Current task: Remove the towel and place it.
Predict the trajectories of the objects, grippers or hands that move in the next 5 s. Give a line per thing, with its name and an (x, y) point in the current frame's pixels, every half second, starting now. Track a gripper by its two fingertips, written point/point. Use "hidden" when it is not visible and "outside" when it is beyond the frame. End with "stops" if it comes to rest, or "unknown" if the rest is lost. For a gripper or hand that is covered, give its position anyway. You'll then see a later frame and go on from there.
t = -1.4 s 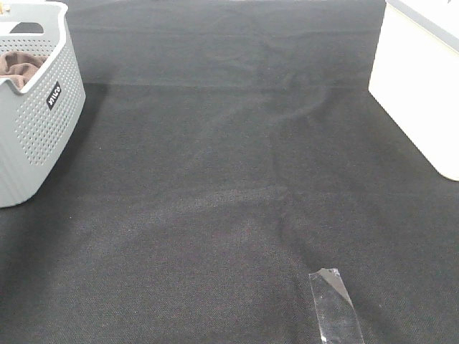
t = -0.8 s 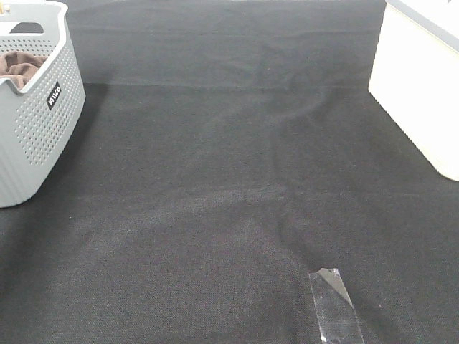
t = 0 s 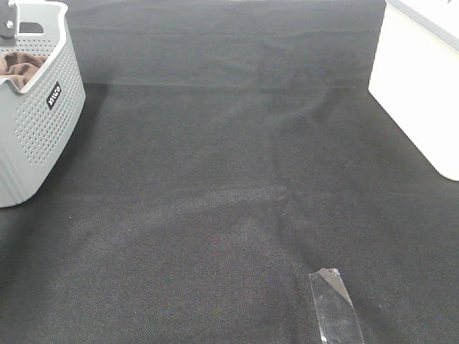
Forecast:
brown towel: (19, 70) (19, 70) (19, 70) (19, 70) (19, 70) (17, 66) (16, 50) (43, 38) (93, 36) (137, 34) (176, 46)

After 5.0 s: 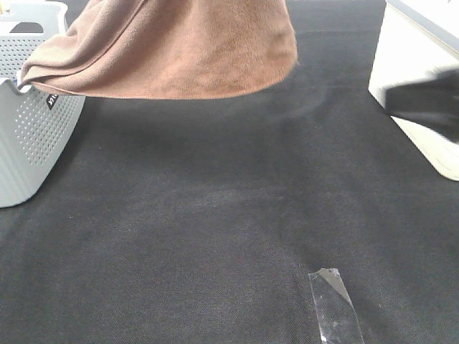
brown towel: (176, 46) (179, 53) (179, 54) (179, 52) (181, 51) (191, 54) (219, 61) (247, 68) (255, 68) (245, 61) (240, 58)
right gripper: (385, 106)/(387, 92) (311, 54)/(313, 38) (259, 57)/(259, 45) (246, 64)/(246, 55) (254, 67)/(254, 60) (257, 67)/(257, 60) outside outside outside outside outside

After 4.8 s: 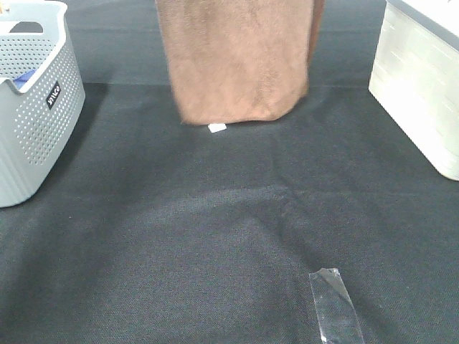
brown towel: (240, 57) (242, 59) (243, 61) (244, 63) (235, 58) (239, 53) (238, 79) (237, 132) (235, 190) (235, 225) (238, 233)
left gripper: outside outside outside outside outside outside (66, 47)/(72, 40) (54, 141)/(60, 133) (39, 249)/(46, 240) (32, 307)/(39, 297) outside
right gripper: outside outside outside outside outside outside (401, 42)/(407, 47) (416, 123)/(422, 130) (433, 217)/(440, 226) (442, 267)/(449, 277) outside

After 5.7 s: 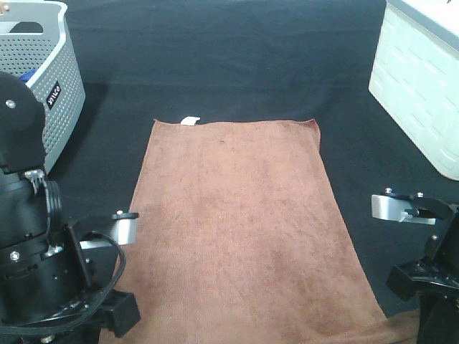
left gripper: outside outside outside outside outside (83, 134)/(132, 137) (124, 137)/(164, 137) (141, 144)/(176, 143) (151, 143)/(180, 141) (171, 144)/(181, 142) (171, 138)/(175, 137)
right gripper: outside outside (371, 343)/(420, 343) (372, 252)/(427, 250) (358, 179)/(406, 180) (343, 121)/(383, 125) (320, 125)/(356, 129) (305, 130)/(333, 134) (299, 127)/(322, 131) (301, 128)/(310, 129) (300, 122)/(304, 122)

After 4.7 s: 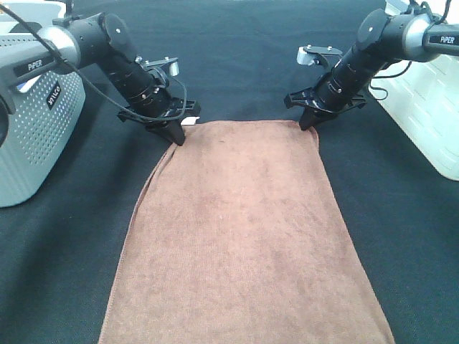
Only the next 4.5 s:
brown towel: (242, 247) (242, 244) (242, 226) (241, 217) (241, 220) (240, 223) (240, 226) stops
left gripper: (177, 144)/(181, 143) (168, 136)/(172, 134) (168, 100)/(172, 99) (170, 79)/(174, 77) (171, 89)/(175, 88) (173, 98)/(177, 96) (174, 102)/(179, 101) (171, 91)/(182, 91) (166, 75)/(185, 77) outside
right gripper: (302, 128)/(306, 128) (299, 119)/(303, 119) (299, 79)/(304, 79) (301, 63)/(305, 64) (300, 74)/(305, 75) (299, 85)/(303, 86) (297, 93)/(302, 94) (293, 83)/(304, 83) (290, 66)/(307, 67) outside

